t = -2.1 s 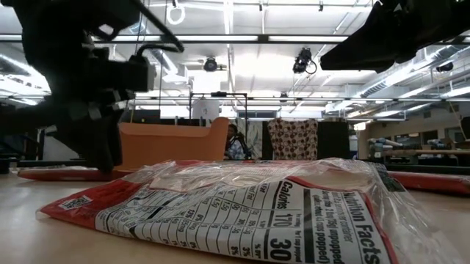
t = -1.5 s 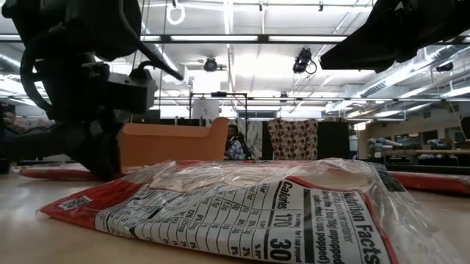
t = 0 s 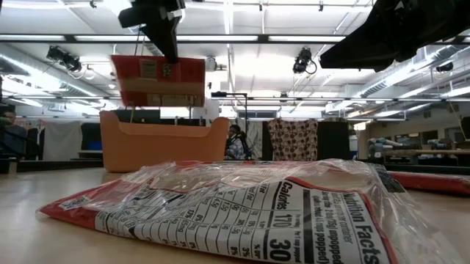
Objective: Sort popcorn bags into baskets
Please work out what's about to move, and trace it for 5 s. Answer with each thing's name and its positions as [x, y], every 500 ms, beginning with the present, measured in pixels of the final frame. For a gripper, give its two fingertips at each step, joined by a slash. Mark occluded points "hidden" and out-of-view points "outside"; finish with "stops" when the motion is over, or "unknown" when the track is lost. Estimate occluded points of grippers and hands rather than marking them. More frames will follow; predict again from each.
red popcorn bag: [159, 82] [167, 124] hidden hidden hidden hidden hidden hidden hidden hidden hidden
red popcorn bag: [217, 169] [217, 169] [217, 169] [217, 169] [217, 169] [217, 169] [217, 169] [169, 171] [161, 171] [154, 171] [155, 171]
robot's left gripper: [176, 64]/[176, 64] [181, 110]/[181, 110] [179, 116]/[177, 120] [203, 103]/[196, 102] [210, 109]/[201, 109] [195, 154]/[177, 160] [198, 168]/[184, 172] [147, 174]/[143, 177] [152, 151]/[143, 155] [127, 161]/[103, 176] [126, 166]/[105, 180]
robot's right gripper: [320, 61]/[320, 65] [320, 61]/[320, 65] [320, 61]/[320, 65] [320, 61]/[320, 66] [313, 63]/[313, 68] [308, 65]/[308, 70] stops

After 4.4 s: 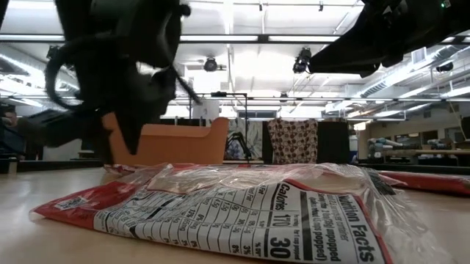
red popcorn bag: [154, 171] [155, 171] [156, 171] [156, 170] [158, 161] [172, 116] [182, 84] [180, 101] hidden hidden hidden
robot's left gripper: [134, 154]/[113, 168] [126, 164]/[105, 180] [137, 163]/[117, 176] [151, 168]/[132, 182] [157, 174]/[150, 180] [158, 141]/[157, 142] [177, 75]/[176, 76] [175, 111]/[175, 112] [175, 109]/[173, 113] [215, 73]/[211, 64] [213, 73]/[196, 54]

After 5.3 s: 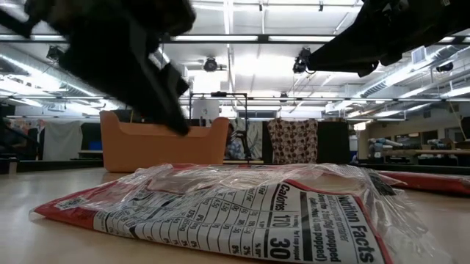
red popcorn bag: [239, 213] [219, 185] [175, 172] [162, 175] [162, 175] [162, 175] [163, 173] [164, 163] [170, 116] [162, 94] hidden
robot's left gripper: [187, 130]/[171, 120] [166, 190]/[150, 190] [167, 135]/[164, 135] [177, 152]/[168, 157] [183, 143]/[173, 159] [191, 156]/[187, 162] [178, 174]/[172, 181] [174, 171]/[174, 171] [186, 112]/[186, 112] [176, 77]/[176, 77] [170, 115]/[170, 116]

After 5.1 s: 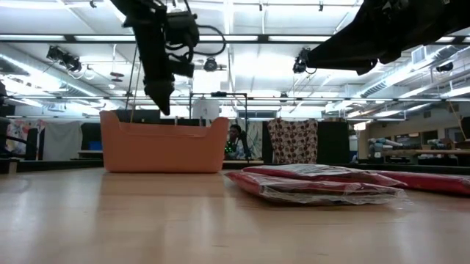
red popcorn bag: [320, 175] [320, 175] [320, 175] [321, 173] [323, 171] [289, 118] [237, 95] [189, 117] [160, 130] stops
red popcorn bag: [316, 190] [316, 190] [316, 190] [313, 186] [310, 185] [311, 189] [311, 189] [311, 189] [311, 189] [311, 189] [267, 180]
robot's left gripper: [169, 114]/[169, 116] [212, 103]/[212, 102] [250, 138]/[247, 143] [273, 150]/[258, 170] [272, 174]/[262, 186] [248, 130]/[248, 131] [188, 73]/[188, 73] [147, 114]/[147, 115] [189, 107]/[189, 111] [240, 142]/[236, 148] [258, 177]/[255, 185]
robot's right gripper: [307, 59]/[306, 64] [307, 59]/[306, 65] [310, 70]/[309, 76] [312, 75]/[311, 80] [311, 74]/[311, 79] stops

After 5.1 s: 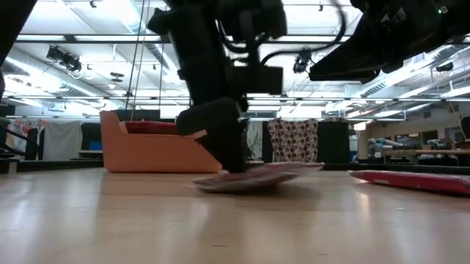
red popcorn bag: [256, 178] [191, 177] [191, 177] [183, 176] [178, 175] [177, 175] [177, 173] [177, 165] [183, 127] [183, 87] [175, 87]
robot's left gripper: [242, 179]/[241, 187] [192, 149]/[190, 154] [230, 140]/[234, 144] [194, 176]/[194, 187] [159, 173]/[154, 183] [179, 167]/[169, 179] [178, 172]/[169, 185] [168, 180]/[167, 181] [177, 107]/[177, 108] [179, 62]/[179, 62] [171, 65]/[171, 65]

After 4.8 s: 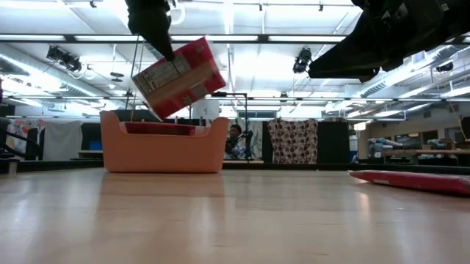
red popcorn bag: [178, 78] [169, 100] [159, 121] stops
red popcorn bag: [419, 182] [419, 182] [419, 182] [419, 182] [419, 182] [419, 182] [419, 182] [419, 182] [407, 181] [377, 180] [348, 179]
robot's left gripper: [174, 60]/[174, 60] [166, 78]/[166, 78] [156, 104]/[157, 106] [171, 93]/[170, 97] [160, 82]/[159, 84] [159, 69]/[160, 66] [161, 64]/[160, 60] [149, 47]/[145, 42] [132, 48]/[125, 41] [119, 40]/[111, 30] [118, 44]/[110, 34]
robot's right gripper: [309, 70]/[308, 75] [309, 70]/[308, 75] [309, 70]/[308, 75] [309, 70]/[308, 76] [310, 73]/[309, 78] [309, 67]/[308, 73] [309, 84]/[312, 91] [325, 81]/[329, 89] [421, 132]/[424, 134] [446, 188]/[443, 184] [315, 137]/[315, 134]

